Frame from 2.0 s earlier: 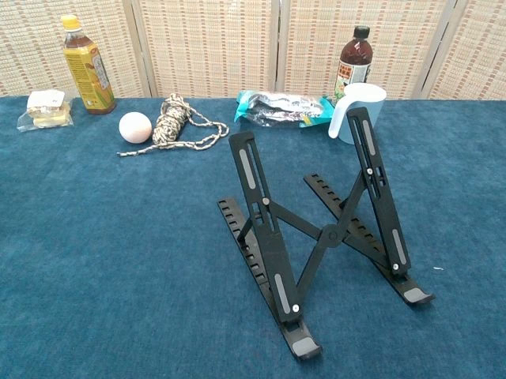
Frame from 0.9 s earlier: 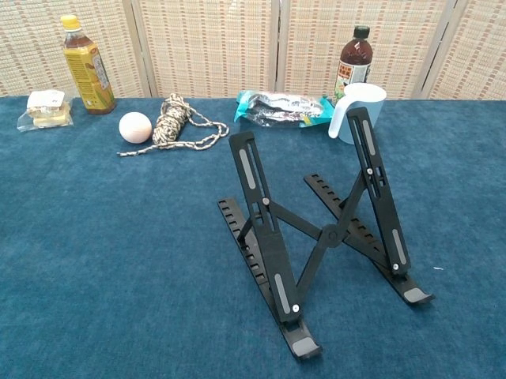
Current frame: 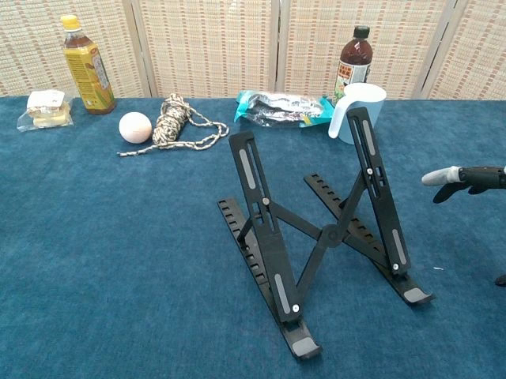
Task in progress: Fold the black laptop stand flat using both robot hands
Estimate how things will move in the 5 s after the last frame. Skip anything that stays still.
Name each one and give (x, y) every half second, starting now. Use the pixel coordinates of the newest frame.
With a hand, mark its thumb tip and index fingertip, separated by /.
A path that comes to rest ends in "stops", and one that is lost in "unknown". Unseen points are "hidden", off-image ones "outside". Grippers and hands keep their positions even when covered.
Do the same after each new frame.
black laptop stand: (323, 232) (316, 235) (270, 240) (236, 236) (243, 238) (243, 238) (239, 237) (242, 238) (260, 246) (267, 249) (268, 249)
right robot hand: (496, 282)/(424, 181) (453, 301)/(381, 201) (396, 302)/(334, 202) (359, 271)/(306, 177) (378, 228)/(328, 139) (313, 180)/(279, 110) (270, 159)/(246, 100) (295, 144)/(252, 84) (397, 163)/(302, 82) (418, 173)/(317, 86) (358, 173)/(285, 97)

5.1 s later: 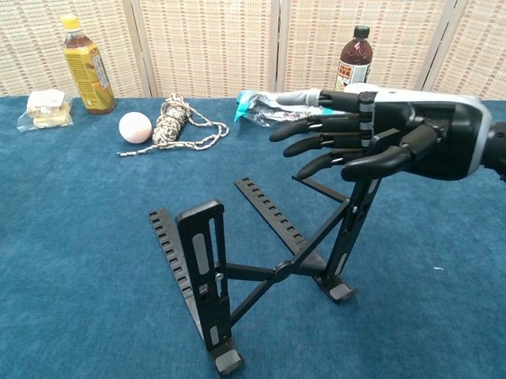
left robot hand: outside outside outside outside outside outside (37, 278)/(95, 222) (77, 327)/(143, 269) (125, 342)/(191, 280) (139, 360)/(206, 288) (148, 371)/(215, 291)
right robot hand: (343, 173)/(277, 99) (330, 207)/(270, 137) (340, 240)/(278, 170) (353, 250)/(289, 188) (368, 229)/(301, 174) (391, 165)/(317, 113) (422, 101)/(339, 52) (430, 110)/(346, 62) (438, 112)/(353, 66) (445, 112)/(357, 66) (450, 113)/(361, 67)

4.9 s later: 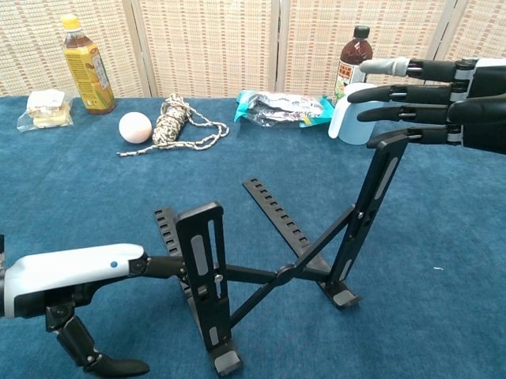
black laptop stand: (273, 252) (273, 255) (274, 255) (274, 255) (265, 251) (250, 262) (245, 268) (245, 268) (245, 268) (236, 267) (208, 266)
left robot hand: (147, 368)/(213, 288) (152, 377)/(218, 299) (130, 332)/(189, 257) (78, 222)/(122, 164) (36, 167)/(74, 112) (16, 151)/(52, 91) (44, 173)/(89, 114) (88, 189)/(136, 131) (94, 206)/(141, 148) (95, 212)/(140, 152) (93, 212)/(137, 152)
right robot hand: (449, 113)/(361, 67) (451, 112)/(364, 66) (444, 133)/(361, 71) (426, 172)/(348, 90) (368, 180)/(308, 98) (325, 138)/(294, 50) (345, 130)/(299, 18) (380, 218)/(293, 127) (358, 257)/(269, 188) (328, 264)/(241, 204) (291, 270)/(201, 213)

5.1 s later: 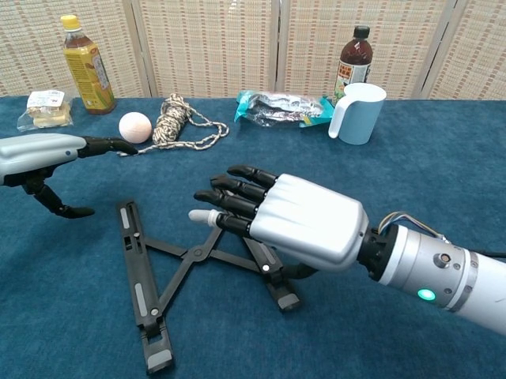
black laptop stand: (200, 265) (187, 263) (187, 263) (186, 263) (184, 260) (178, 253) (172, 247) (169, 244) stops
left robot hand: (92, 212)/(136, 152) (105, 216)/(147, 159) (101, 225)/(142, 169) (105, 228)/(146, 173) (109, 230)/(150, 174) (112, 229)/(155, 175) (119, 228)/(161, 175) (119, 225)/(160, 171) (108, 218)/(146, 161) (66, 186)/(97, 122) (47, 178)/(75, 113)
right robot hand: (281, 272)/(191, 215) (265, 274)/(172, 216) (267, 269)/(174, 210) (270, 271)/(178, 218) (260, 274)/(169, 225) (250, 272)/(157, 221) (234, 268)/(140, 212) (220, 264)/(125, 203) (212, 265)/(114, 196) (232, 261)/(115, 202) (241, 245)/(126, 231)

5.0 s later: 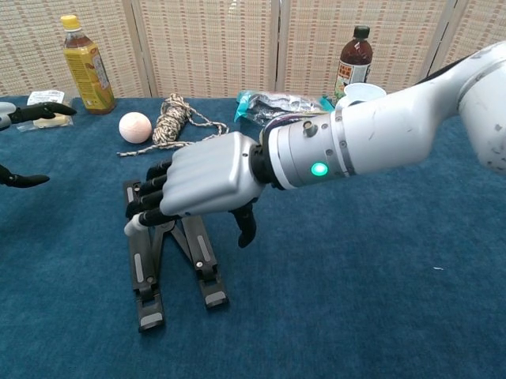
left robot hand: (47, 178)/(75, 113) (36, 174)/(61, 108) (32, 174)/(56, 107) (32, 175)/(56, 107) (32, 176)/(56, 108) (32, 177)/(57, 108) (37, 175)/(61, 107) (31, 171)/(56, 103) outside outside outside
right robot hand: (241, 245)/(126, 231) (225, 261)/(113, 259) (219, 263)/(108, 265) (213, 265)/(110, 266) (202, 263)/(121, 264) (190, 259)/(138, 258) (189, 244)/(106, 231) (250, 188)/(171, 135) (405, 144)/(356, 56) outside outside

